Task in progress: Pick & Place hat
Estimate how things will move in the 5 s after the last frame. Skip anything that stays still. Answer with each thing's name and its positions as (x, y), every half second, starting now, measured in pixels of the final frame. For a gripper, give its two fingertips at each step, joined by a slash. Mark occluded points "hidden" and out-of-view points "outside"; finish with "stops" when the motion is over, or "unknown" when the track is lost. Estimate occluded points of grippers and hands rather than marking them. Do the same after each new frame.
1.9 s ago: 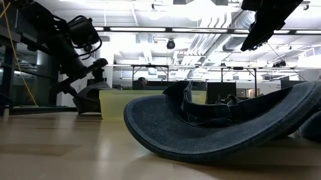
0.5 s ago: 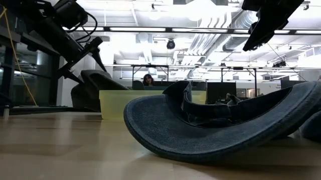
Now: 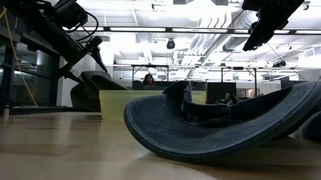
gray baseball cap: (96, 92) (98, 89) (95, 92) (93, 96) (91, 99) (91, 99) (91, 99) (92, 99) (93, 100) (93, 100) (93, 95)
robot's left gripper: (93, 84)/(107, 72) (97, 79)/(109, 66) (89, 73)/(101, 63) (96, 67)/(106, 57) (87, 73)/(93, 70) (94, 80)/(97, 87) (97, 84)/(99, 97) (97, 81)/(98, 94) (93, 85)/(97, 97) (92, 89)/(95, 98) (88, 97)/(88, 97)
robot's right gripper: (246, 45)/(243, 50) (246, 45)/(243, 50) (246, 45)/(243, 50) (246, 45)/(243, 50) (252, 53)/(249, 56) stops

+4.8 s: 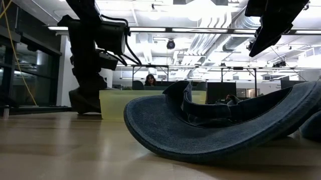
gray baseball cap: (92, 100) (95, 89) (98, 73) (107, 57) (118, 41) (123, 33) (136, 29) (147, 23) (159, 17) (173, 9) (191, 5)
robot's left gripper: (90, 95)/(91, 96) (89, 85)/(89, 85) (93, 55)/(93, 55) (102, 45)/(102, 45) (112, 29)/(112, 29) (117, 20)/(117, 20) (127, 18)/(127, 18) (138, 13)/(138, 13) (146, 9)/(146, 9) outside outside
robot's right gripper: (251, 52)/(249, 56) (252, 51)/(249, 56) (251, 51)/(249, 56) (237, 37)/(236, 44) (217, 16)/(217, 25) (204, 27)/(206, 35) (209, 28)/(208, 39) (214, 23)/(213, 35) (213, 25)/(212, 36) (213, 19)/(212, 30) (214, 16)/(213, 28)

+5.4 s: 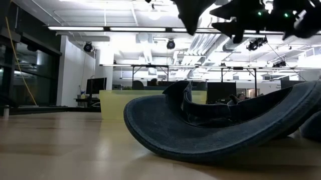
gray baseball cap: (196, 2) (198, 3) (200, 5) (201, 5) (201, 8) (202, 13) (204, 17) (208, 17) (202, 36) (192, 43) (184, 51)
robot's left gripper: outside outside outside outside (188, 3)/(188, 3) (186, 8)/(186, 8) (191, 0)/(191, 0) outside outside outside (138, 1)/outside
robot's right gripper: (208, 11)/(210, 23) (201, 18)/(208, 25) (201, 8)/(206, 17) (203, 2)/(207, 11) (203, 10)/(206, 15) (202, 24)/(203, 25) (204, 31)/(205, 32) (206, 34)/(206, 35) (207, 46)/(207, 46) (204, 44)/(204, 44) (189, 59)/(189, 59)

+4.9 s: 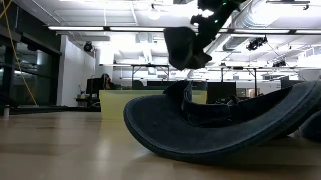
gray baseball cap: (185, 49) (181, 58) (178, 66) (175, 73) (173, 72) (174, 76) (179, 79) hidden hidden hidden hidden
robot's left gripper: outside (132, 11)/(136, 5) (133, 10)/(136, 2) (134, 9)/outside (134, 7)/outside (134, 7)/outside (134, 7)/outside (134, 7)/outside (135, 7)/outside (134, 9)/outside (144, 11)/(147, 2)
robot's right gripper: (192, 54)/(193, 54) (186, 72)/(186, 72) (185, 70)/(184, 69) (182, 70)/(182, 70) (181, 70)/(180, 70) (179, 70)/(178, 69) (178, 70)/(177, 69) (176, 67)/(176, 64) (167, 64)/(170, 66) (190, 59)/(192, 61) (207, 49)/(209, 51)

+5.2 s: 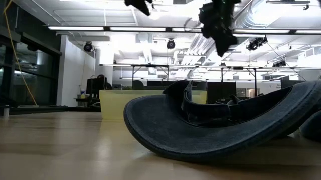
dark denim visor: (247, 109) (247, 109) (247, 109) (247, 109) (247, 109) (247, 109) (247, 109) (246, 110) (246, 110) (249, 105) (246, 84)
robot's left gripper: (150, 15)/(152, 6) (166, 11)/(168, 1) (169, 7)/outside (168, 10)/outside (165, 24)/(171, 19) (171, 33)/(174, 28) (172, 32)/(174, 26) (167, 36)/(167, 30) (154, 39)/(155, 33) (134, 27)/(134, 21) (115, 25)/(116, 16)
robot's right gripper: (219, 56)/(222, 57) (231, 68)/(236, 71) (244, 80)/(250, 84) (246, 81)/(260, 90) (259, 89)/(280, 96) (266, 92)/(288, 98) (257, 101)/(277, 106) (257, 105)/(273, 109) (262, 107)/(267, 108) (265, 93)/(266, 93) (261, 76)/(262, 76)

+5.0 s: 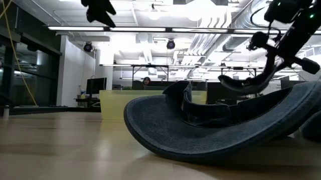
dark denim visor: (246, 84) (228, 46) (206, 20) (194, 16) (191, 14) (187, 10) (186, 8) (184, 6) stops
robot's left gripper: (115, 25)/(116, 16) (132, 8)/outside (148, 13)/outside (152, 13)/outside (153, 22)/(161, 2) (159, 26)/(167, 5) (164, 15)/outside (162, 14)/outside (162, 19)/outside (163, 12)/(163, 3) (164, 9)/(164, 9)
robot's right gripper: (261, 76)/(262, 76) (242, 37)/(243, 38) (214, 16)/(215, 17) (203, 13)/(204, 14) (203, 10)/(203, 11) (197, 1)/(198, 2) (192, 0)/(192, 2) outside/(183, 0) stops

